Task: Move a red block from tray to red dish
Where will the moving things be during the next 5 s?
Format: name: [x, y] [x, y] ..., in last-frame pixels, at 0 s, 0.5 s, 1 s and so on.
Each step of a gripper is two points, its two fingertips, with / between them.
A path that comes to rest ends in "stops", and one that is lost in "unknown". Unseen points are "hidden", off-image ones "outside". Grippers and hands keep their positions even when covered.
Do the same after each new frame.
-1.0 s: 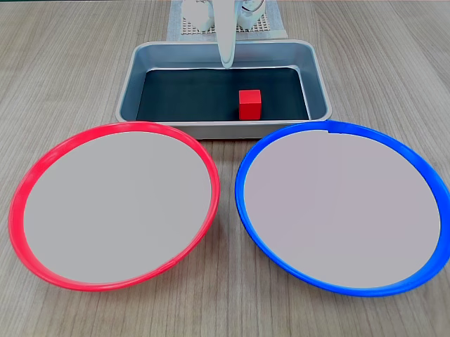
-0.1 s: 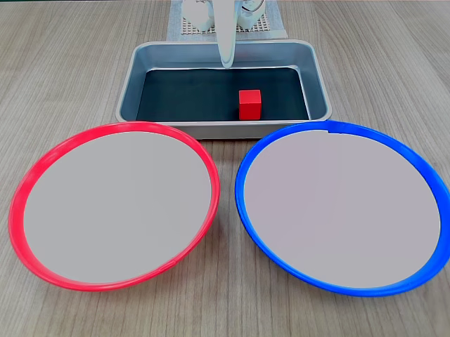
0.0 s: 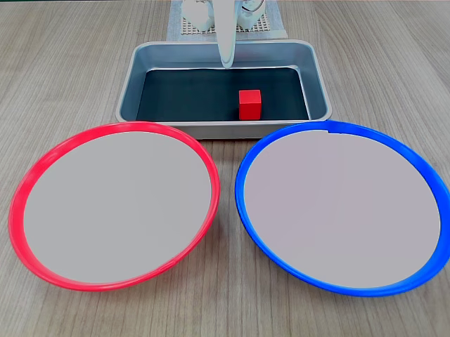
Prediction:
red block: [250, 105] [250, 105] [250, 105] [250, 105] [250, 105] [249, 105] [247, 105] [245, 100] [230, 54] [182, 80] [142, 203]
white gripper: [226, 61]/[227, 67] [185, 57]/[190, 65] [179, 17]/[190, 21] [267, 34]/[278, 29] [237, 78]/[262, 75] [225, 99]/[257, 97] [227, 105]/[258, 104] [229, 105]/[259, 105] [213, 60]/[244, 63] [166, 81]/[197, 91] [117, 181]/[145, 193]

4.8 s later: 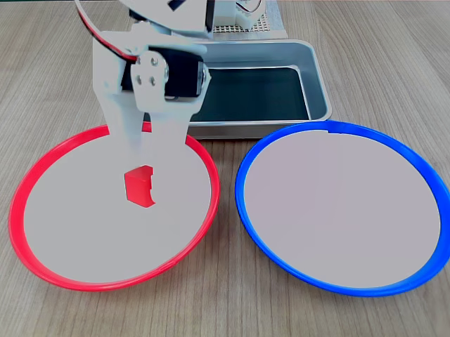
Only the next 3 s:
red block: [143, 186] [142, 227] stops
white gripper: [134, 183]/[157, 198] [91, 180]/[127, 187] outside [233, 53]/[234, 60] [231, 62]/[231, 68] stops

